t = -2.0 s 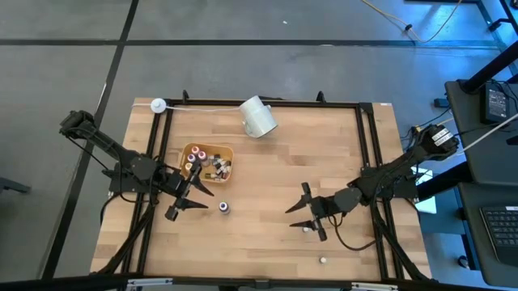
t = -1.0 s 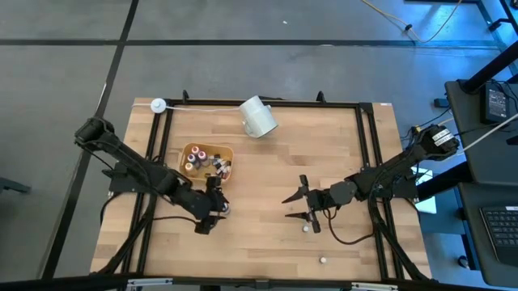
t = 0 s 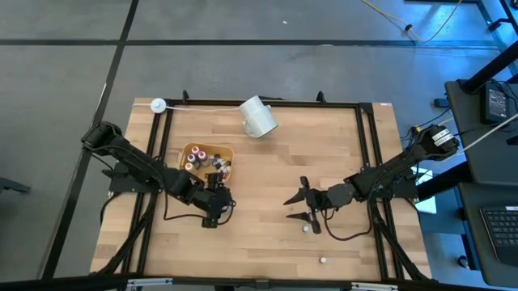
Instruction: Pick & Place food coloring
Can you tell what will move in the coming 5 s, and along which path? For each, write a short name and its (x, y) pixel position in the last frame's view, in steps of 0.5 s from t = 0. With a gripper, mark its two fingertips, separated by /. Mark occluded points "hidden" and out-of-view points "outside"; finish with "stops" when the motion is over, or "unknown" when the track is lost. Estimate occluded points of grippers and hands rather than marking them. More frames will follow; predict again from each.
blue food coloring bottle with white cap: (224, 209) (224, 209) (226, 209) hidden hidden (199, 169) (199, 168) (199, 168) hidden hidden hidden
robot's left gripper: (228, 197)/(227, 210) (227, 198)/(225, 211) (226, 199)/(225, 212) (227, 203)/(226, 209) (214, 176)/(216, 182) (201, 166)/(204, 170) (199, 163)/(204, 169) (200, 163)/(203, 168) (199, 163)/(203, 167) (197, 164)/(203, 171) (207, 156)/(213, 164)

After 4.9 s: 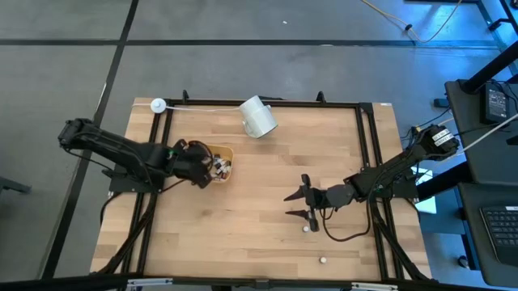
robot's left gripper: (204, 157)/(210, 165) (216, 163)/(220, 173) (216, 165)/(219, 175) (218, 168)/(219, 181) (219, 167)/(220, 179) (220, 165)/(220, 175) (219, 164)/(217, 172) (219, 166)/(218, 171) (219, 167)/(218, 170) (219, 168)/(218, 171) (219, 168)/(219, 176)

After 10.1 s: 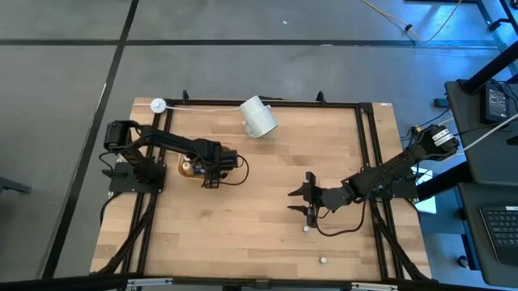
blue food coloring bottle with white cap: (202, 170) (207, 164) (225, 175) (239, 192) (246, 207) (251, 207) (255, 208) stops
robot's left gripper: (216, 165)/(216, 172) (219, 159)/(220, 166) (232, 155)/(234, 162) (243, 191)/(242, 200) (251, 205)/(251, 213) (256, 206)/(256, 214) (259, 203)/(259, 212) (259, 197)/(260, 206) (260, 204)/(260, 213) (260, 202)/(260, 211) (254, 202)/(253, 211)

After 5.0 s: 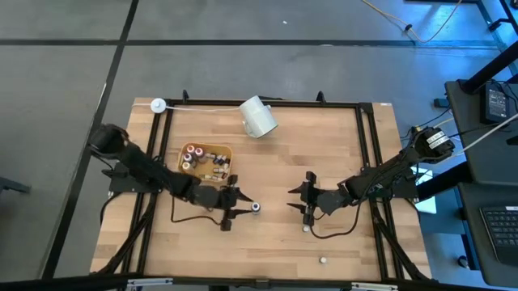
robot's left gripper: (254, 202)/(253, 211) (258, 202)/(256, 211) (258, 205)/(255, 218) (259, 199)/(256, 215) (258, 199)/(256, 213) (258, 200)/(256, 213) (260, 204)/(259, 211) (253, 194)/(254, 200) (215, 165)/(219, 170) (201, 158)/(206, 162) (198, 158)/(203, 161)

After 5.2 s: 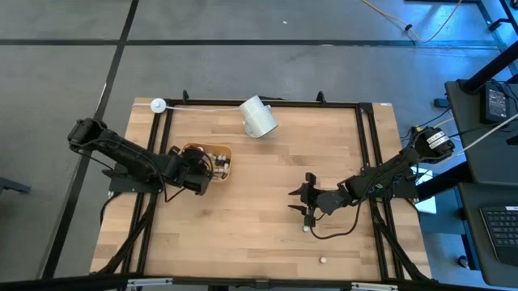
robot's left gripper: (196, 156)/(204, 162) (197, 155)/(206, 161) (206, 153)/(214, 160) (243, 177)/(247, 188) (250, 197)/(250, 210) (249, 195)/(250, 207) (249, 194)/(250, 207) (238, 203)/(236, 216) (229, 200)/(227, 213) stops
robot's right gripper: (288, 206)/(289, 195) (288, 206)/(289, 195) (288, 207)/(288, 196) (300, 234)/(298, 222) (302, 235)/(301, 223) (305, 231)/(305, 220) (304, 226)/(304, 223) (271, 199)/(271, 196) (238, 195)/(238, 192) (238, 201)/(237, 198) (238, 203)/(237, 196)

